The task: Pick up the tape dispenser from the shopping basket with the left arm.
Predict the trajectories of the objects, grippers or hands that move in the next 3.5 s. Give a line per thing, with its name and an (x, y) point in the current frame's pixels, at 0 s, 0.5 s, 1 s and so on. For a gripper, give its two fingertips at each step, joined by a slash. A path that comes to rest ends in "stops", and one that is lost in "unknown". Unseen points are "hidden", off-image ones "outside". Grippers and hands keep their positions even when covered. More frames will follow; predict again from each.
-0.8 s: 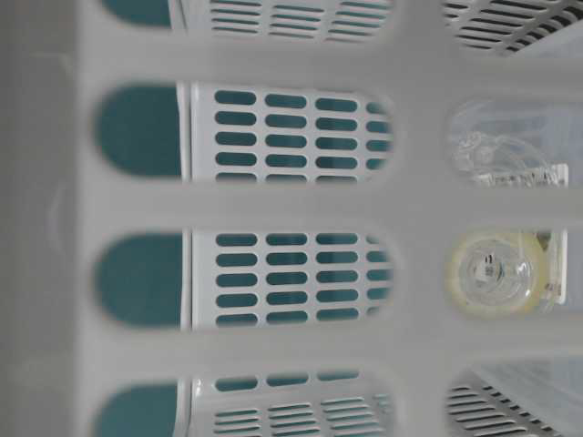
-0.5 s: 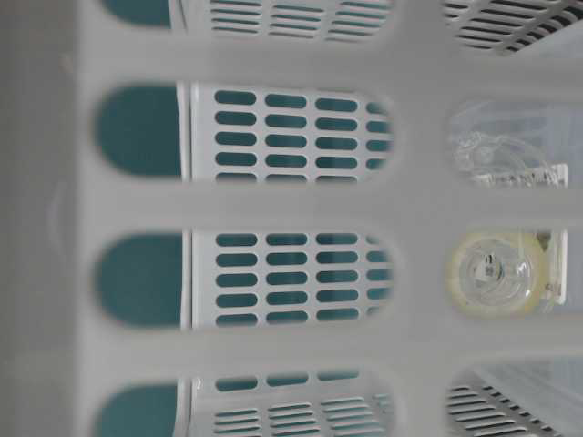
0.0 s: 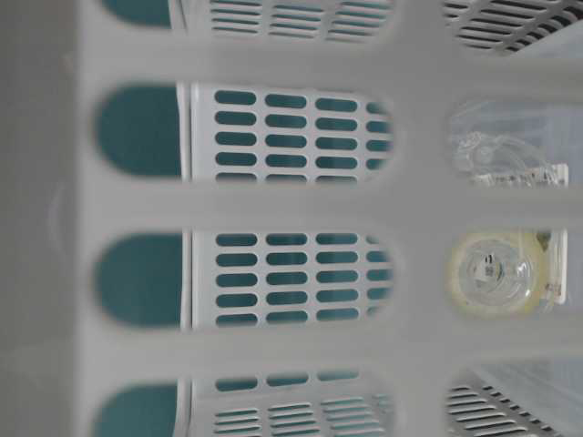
clear tape dispenser: (499, 233) (499, 233) (499, 233) (499, 233) (383, 225) hidden hidden hidden
black gripper: outside outside (361, 294)/(342, 279) (528, 297)/(501, 279) (430, 276)/(407, 260) outside outside outside

